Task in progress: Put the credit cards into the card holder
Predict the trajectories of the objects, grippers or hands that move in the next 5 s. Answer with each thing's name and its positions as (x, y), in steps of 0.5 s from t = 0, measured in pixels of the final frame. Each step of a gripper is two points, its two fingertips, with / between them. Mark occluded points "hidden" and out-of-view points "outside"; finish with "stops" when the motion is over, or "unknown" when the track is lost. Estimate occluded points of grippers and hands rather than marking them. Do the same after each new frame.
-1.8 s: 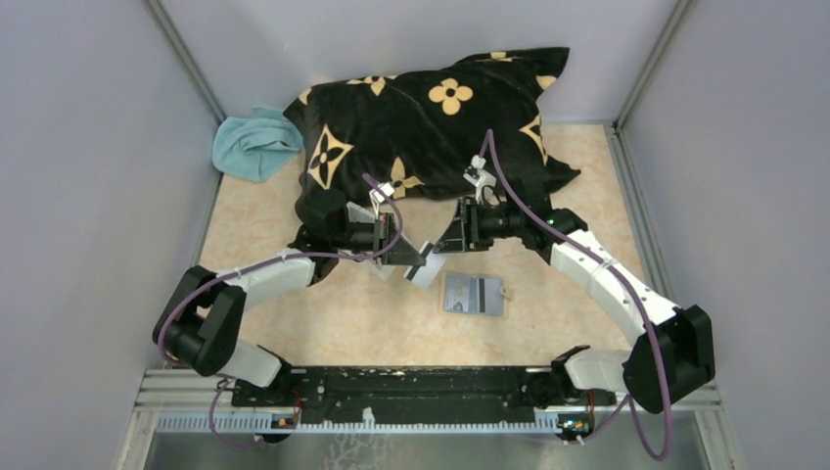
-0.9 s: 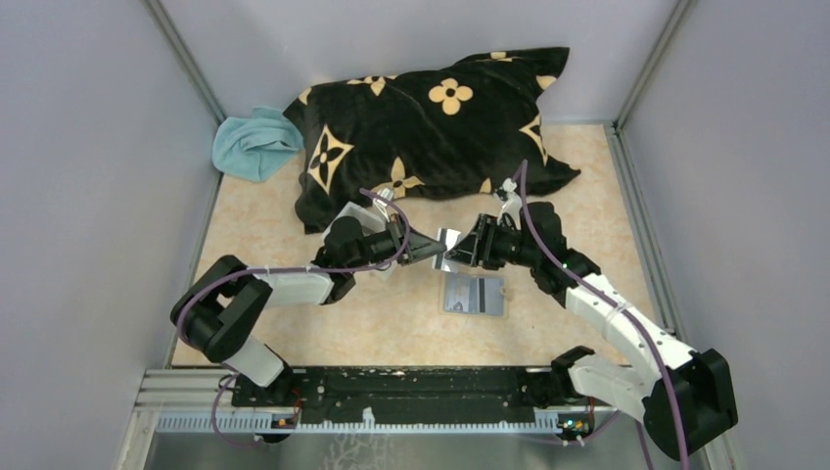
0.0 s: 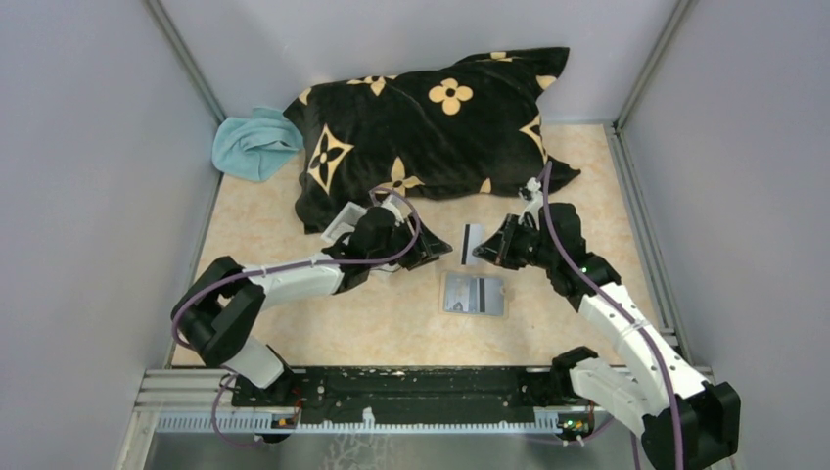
silver card with black stripe: (473, 244) (495, 274) (495, 288) (495, 298) stops
robot's left gripper: (439, 256)/(451, 248) (437, 287)/(450, 283) (444, 286)/(455, 283) (443, 285)/(453, 283) (436, 286)/(445, 283) (432, 285)/(440, 283) stops
robot's right gripper: (476, 250)/(476, 250) (498, 277)/(498, 277) (501, 291)/(501, 291) (515, 293)/(516, 293) (513, 300)/(513, 300) stops

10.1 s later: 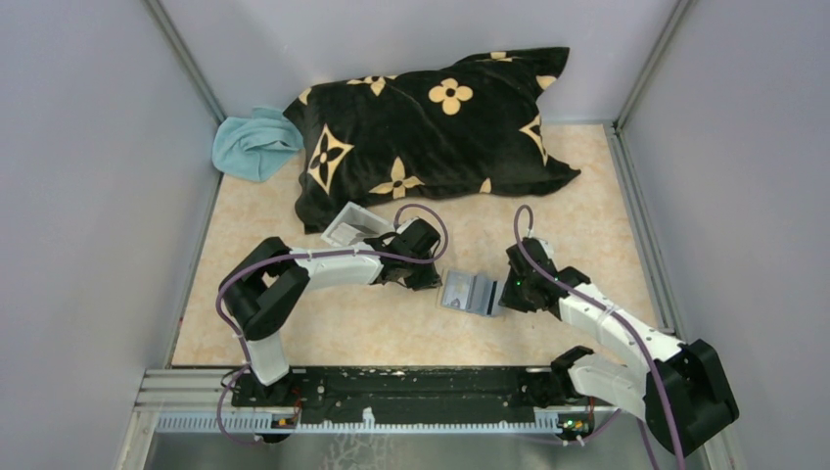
silver card with black stripe: (499, 299) (490, 297) (489, 295) (494, 292) (496, 291) (498, 289) (504, 285) (506, 279) (498, 282) (499, 293) (500, 292)
blue-grey card holder: (471, 293) (468, 293) (467, 292) (474, 291) (480, 292) (486, 292) stops
robot's left gripper: (433, 287)/(438, 285) (433, 287)/(437, 285) (426, 287)/(431, 286) (427, 288)/(432, 287) (455, 292)/(460, 291) (457, 297)/(462, 297) stops
robot's right gripper: (503, 302)/(503, 302) (491, 300)/(492, 301) (488, 297)/(489, 297) (494, 293)/(494, 293) (497, 290)/(497, 290) (498, 291)/(498, 291) (507, 288)/(508, 288) (517, 284)/(517, 284) (493, 277)/(493, 277) (497, 292)/(497, 292) (499, 292)/(499, 292)

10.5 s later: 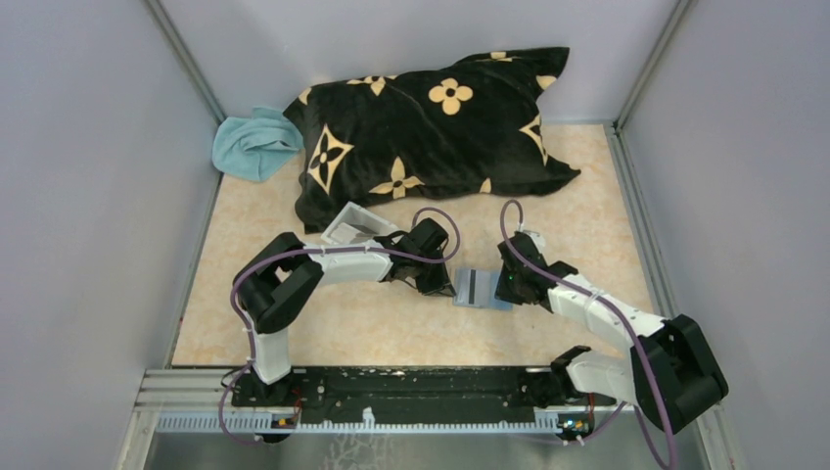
silver card with black stripe: (482, 287) (482, 287) (481, 287) (478, 286) (475, 286) (473, 286) (462, 286) (439, 286) (428, 287) stops
blue-grey card holder: (482, 290) (482, 290) (482, 290) (482, 290) (482, 290) (482, 289) (471, 288) (448, 288) (435, 289) stops
robot's left gripper: (448, 295)/(448, 295) (448, 295)/(448, 295) (448, 296)/(448, 295) (448, 296)/(448, 296) (448, 296)/(448, 296) (448, 296)/(448, 296) (437, 294)/(442, 293) (412, 294)/(425, 290) (396, 295)/(413, 290) (380, 297)/(399, 292) (373, 276)/(392, 266)
robot's right gripper: (500, 294)/(500, 294) (499, 293)/(499, 293) (495, 289)/(496, 289) (490, 287)/(490, 287) (485, 287)/(485, 287) (483, 288)/(483, 288) (475, 286)/(476, 286) (466, 285)/(467, 285) (458, 280)/(458, 280) (444, 289)/(445, 289) (433, 271)/(437, 270)

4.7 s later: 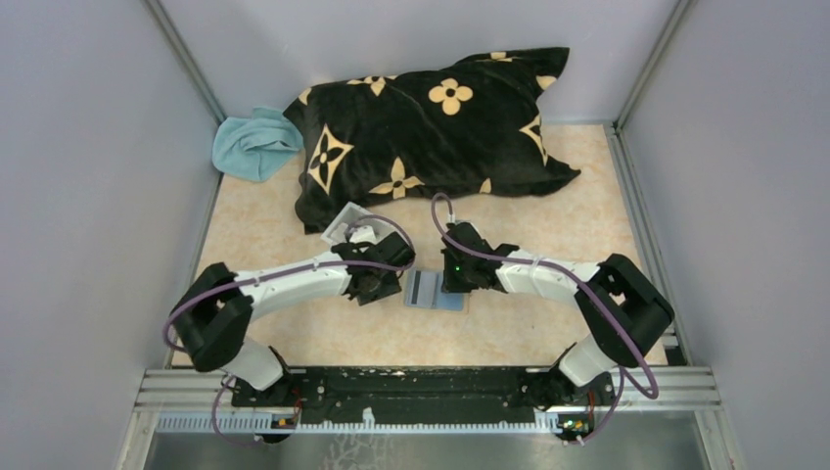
dark card: hidden hidden hidden (363, 231) (363, 231) (362, 231) (362, 231) (362, 231) (362, 231) (363, 225) (373, 217)
robot's left gripper: (373, 295)/(391, 288) (361, 264)/(380, 252) (313, 273)/(329, 257) (314, 279)/(328, 264) (320, 279)/(333, 265) (324, 279)/(337, 265) (326, 274)/(339, 260) (326, 272)/(339, 258) (327, 273)/(340, 259) (323, 278)/(337, 264) (319, 263)/(335, 250)
robot's right gripper: (443, 288)/(443, 288) (411, 238)/(425, 235) (361, 223)/(375, 216) (350, 230)/(363, 223) (348, 237)/(361, 230) (346, 236)/(359, 230) (346, 233)/(355, 229) (347, 231)/(353, 229) (350, 229)/(353, 227) (358, 221)/(360, 220) (375, 209)/(375, 209)

